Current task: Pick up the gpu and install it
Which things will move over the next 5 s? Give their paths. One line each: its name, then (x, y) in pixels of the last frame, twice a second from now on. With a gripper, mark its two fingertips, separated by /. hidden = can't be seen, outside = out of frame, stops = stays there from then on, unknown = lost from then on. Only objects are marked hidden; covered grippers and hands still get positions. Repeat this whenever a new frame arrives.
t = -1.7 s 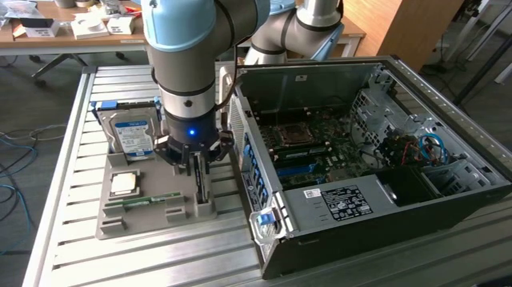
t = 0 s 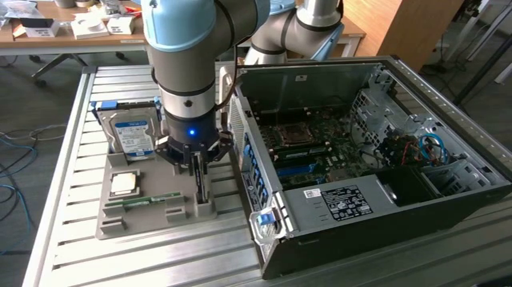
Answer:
graphics card: (200, 174) (200, 174) (200, 174) (199, 174) (199, 174) (199, 174) (199, 172) (198, 167) (198, 162) (197, 155) (197, 146)
black two-finger gripper: (190, 175)/(206, 174) (191, 175)/(206, 174) (192, 175)/(205, 174) (193, 175)/(205, 174) (193, 175)/(205, 174) (193, 175)/(205, 174) (192, 173)/(205, 171) (192, 168)/(205, 167) (191, 162)/(204, 161) (190, 155)/(204, 154) (189, 147)/(203, 147)

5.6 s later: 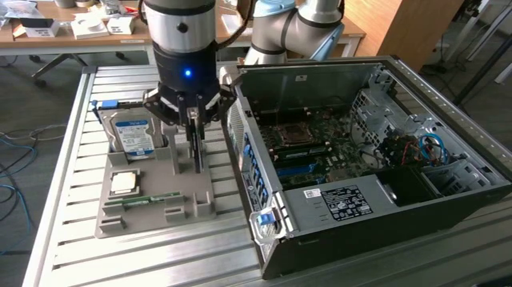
graphics card: (196, 139) (196, 132) (195, 124) (195, 117) (194, 110) (193, 105) (193, 99) (193, 96) (195, 96) (201, 95) (213, 94)
black two-finger gripper: (189, 140)/(202, 140) (188, 133)/(202, 132) (188, 126)/(202, 125) (187, 119)/(201, 117) (186, 112)/(201, 110) (185, 105)/(200, 104) (185, 99)/(200, 98) (185, 96)/(200, 96) (187, 96)/(202, 95) (193, 95)/(208, 95) (205, 94)/(220, 94)

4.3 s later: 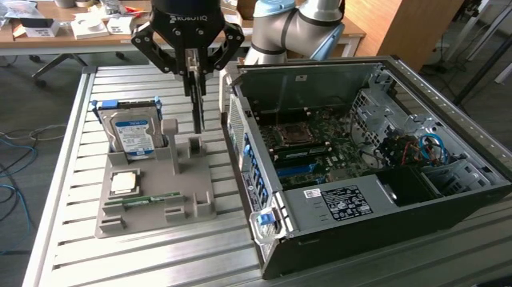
graphics card: (196, 96) (208, 95) (220, 94) (232, 93) (242, 92) (250, 92) (258, 91) (266, 91) (274, 90) (282, 89) (290, 88)
black two-finger gripper: (188, 96)/(203, 95) (200, 95)/(215, 94) (212, 94)/(227, 93) (225, 93)/(239, 92) (235, 92)/(249, 91) (243, 91)/(256, 91) (251, 91)/(264, 91) (258, 90)/(272, 90) (266, 90)/(280, 89) (274, 89)/(287, 88) (282, 88)/(296, 87)

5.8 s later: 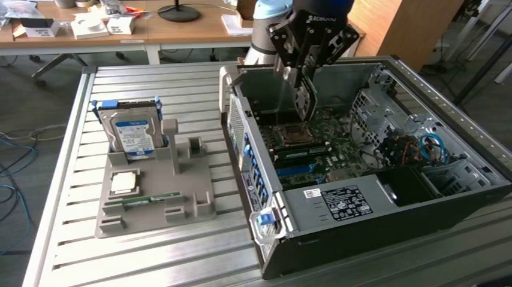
graphics card: (302, 87) (312, 86) (321, 85) (330, 84) (338, 83) (347, 82) (352, 81) stops
black two-finger gripper: (295, 87)/(308, 86) (305, 86)/(317, 86) (314, 86)/(326, 85) (323, 85)/(335, 84) (333, 84)/(345, 84) (342, 84)/(353, 83) (347, 84)/(359, 83) (350, 84)/(362, 83) (352, 84)/(363, 83) (353, 86)/(363, 84) (352, 88)/(362, 87)

